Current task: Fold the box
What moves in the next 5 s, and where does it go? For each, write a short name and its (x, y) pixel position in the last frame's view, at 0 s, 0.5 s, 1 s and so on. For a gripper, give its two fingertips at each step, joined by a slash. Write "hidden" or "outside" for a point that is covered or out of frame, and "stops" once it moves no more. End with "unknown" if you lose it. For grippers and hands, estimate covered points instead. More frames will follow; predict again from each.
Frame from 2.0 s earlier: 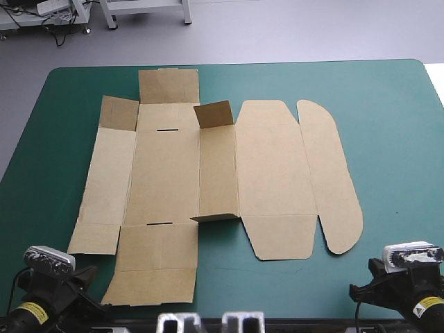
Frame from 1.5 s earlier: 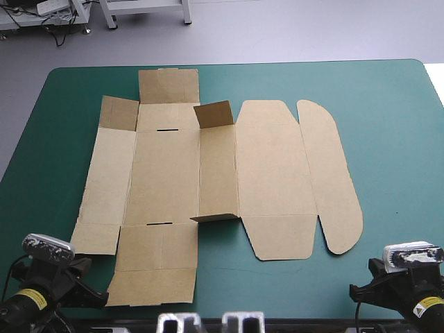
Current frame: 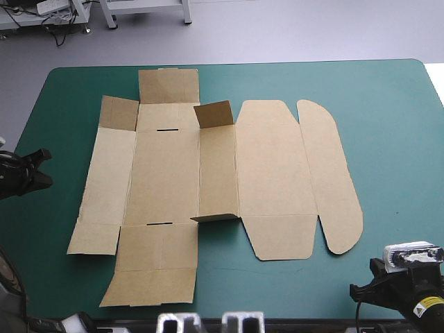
brown cardboard box: (211, 182) (211, 182) (220, 180) (230, 177) (242, 173) (236, 166) (233, 181) (239, 196) (250, 199) (259, 204) (265, 206)
left gripper: (49, 177)/(53, 182) (74, 184)/(60, 195) (96, 186)/(83, 194) (118, 188)/(106, 194) (136, 177)/(132, 180) (138, 148)/(134, 150) (149, 126)/(147, 125) (167, 120)/(166, 115) (184, 120)/(184, 116) (203, 130)/(203, 126) (213, 136)/(213, 132)
right gripper: (371, 262)/(377, 260) (371, 262)/(377, 260) (371, 262)/(377, 260) (371, 262)/(377, 260) (371, 262)/(377, 260) (371, 262)/(377, 260) (371, 262)/(377, 260) (375, 248)/(380, 247) (381, 225)/(387, 223) (386, 169)/(392, 167) (376, 108)/(381, 104)

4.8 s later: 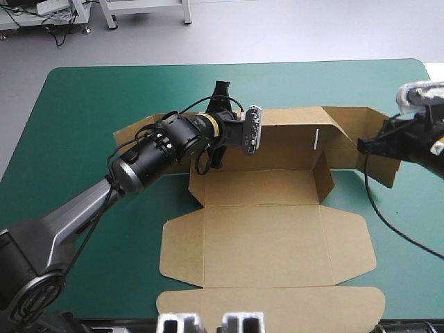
left gripper: (214, 135)/(214, 130) (213, 139)/(213, 135) (217, 145)/(217, 141) stops
right gripper: (382, 125)/(388, 122) (364, 76)/(368, 72) (341, 80)/(345, 77) (346, 96)/(349, 93) (350, 112)/(353, 110) (368, 129)/(370, 126) (343, 153)/(344, 148) (334, 183)/(337, 168) (329, 181)/(334, 168) (323, 177)/(332, 167) (318, 174)/(329, 167)

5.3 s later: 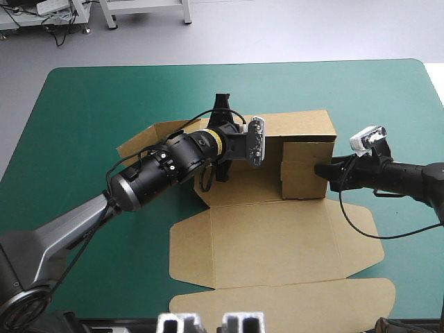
brown cardboard box: (264, 209) (266, 207) (266, 207) (266, 206) (266, 206) (264, 208) (259, 213) (256, 211) (252, 202) stops
left gripper: (219, 145)/(219, 141) (219, 145)/(219, 140) (222, 151)/(221, 133) (252, 166)/(251, 124) (266, 164)/(264, 118) (185, 130)/(178, 99) (79, 108)/(105, 101) (74, 143)/(96, 143) (85, 145)/(98, 145) (90, 147)/(98, 148) (91, 147)/(97, 148)
right gripper: (315, 169)/(327, 163) (322, 157)/(330, 173) (322, 156)/(330, 172) (323, 156)/(330, 172) (323, 156)/(329, 171) (320, 153)/(325, 166) (310, 146)/(319, 152) (304, 134)/(316, 136) (308, 124)/(324, 123) (318, 119)/(337, 119) (311, 129)/(328, 127)

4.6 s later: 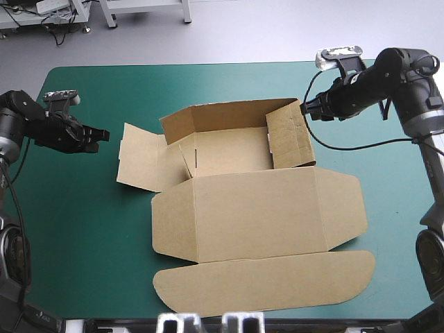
brown cardboard box: (250, 199) (250, 199) (250, 200) (237, 202) (227, 173) (230, 148) (240, 148) (249, 147) (256, 148) (257, 148) (259, 153)
left gripper: (92, 147)/(98, 148) (91, 147)/(97, 148) (89, 147)/(95, 148) (71, 142)/(76, 144) (68, 122)/(70, 125) (93, 101)/(94, 105) (122, 98)/(123, 102) (152, 94)/(152, 99) (170, 92)/(170, 96) (170, 91)/(170, 95) (165, 84)/(165, 89)
right gripper: (321, 118)/(341, 118) (306, 133)/(323, 131) (292, 148)/(305, 144) (293, 143)/(300, 140) (307, 117)/(315, 115) (322, 98)/(329, 98) (318, 98)/(325, 97) (314, 97)/(322, 96) stops

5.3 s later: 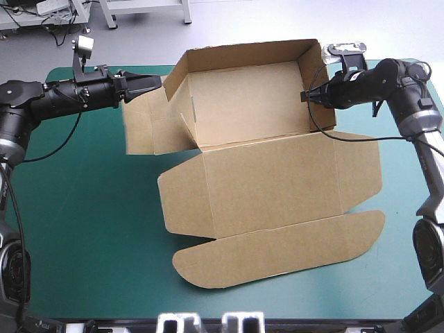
brown cardboard box: (260, 156) (253, 158) (246, 154) (242, 148) (240, 138) (240, 133) (243, 133) (247, 135) (251, 136) (254, 140) (253, 141)
left gripper: (161, 80)/(161, 84) (137, 69)/(137, 74) (77, 53)/(78, 58) (90, 70)/(91, 75) (122, 69)/(122, 74) (138, 68)/(138, 72) (147, 67)/(147, 71) (155, 67)/(155, 71) (164, 68)/(164, 72) (183, 78)/(183, 82) (186, 79)/(186, 84)
right gripper: (313, 101)/(321, 100) (312, 103)/(320, 102) (319, 99)/(327, 98) (328, 95)/(336, 94) (326, 89)/(334, 89) (321, 87)/(329, 86) (320, 87)/(327, 86) (319, 87)/(327, 86) (319, 88)/(327, 87) (318, 89)/(326, 88) (315, 90)/(323, 89)

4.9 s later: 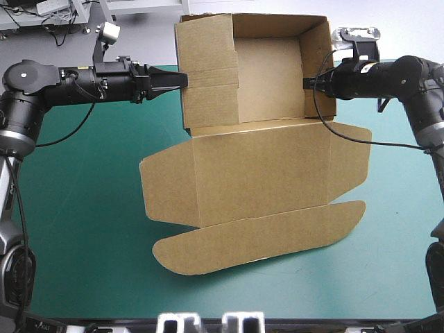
brown cardboard box: (253, 140) (248, 146) (238, 154) (229, 166) (229, 177) (227, 194) (227, 207) (230, 206) (233, 208) (229, 204) (225, 200)
left gripper: (187, 78)/(187, 83) (183, 89)/(183, 93) (176, 102)/(176, 107) (166, 108)/(165, 113) (159, 116)/(157, 119) (160, 129)/(156, 130) (172, 140)/(168, 140) (176, 145)/(170, 144) (182, 157)/(166, 153) (177, 148)/(165, 146) (172, 140)/(164, 138)
right gripper: (316, 89)/(324, 89) (304, 94)/(312, 93) (290, 99)/(297, 99) (277, 107)/(285, 107) (277, 116)/(285, 115) (279, 132)/(287, 131) (280, 147)/(287, 147) (279, 148)/(286, 147) (276, 149)/(283, 148) (278, 143)/(284, 142) (279, 137)/(285, 136)

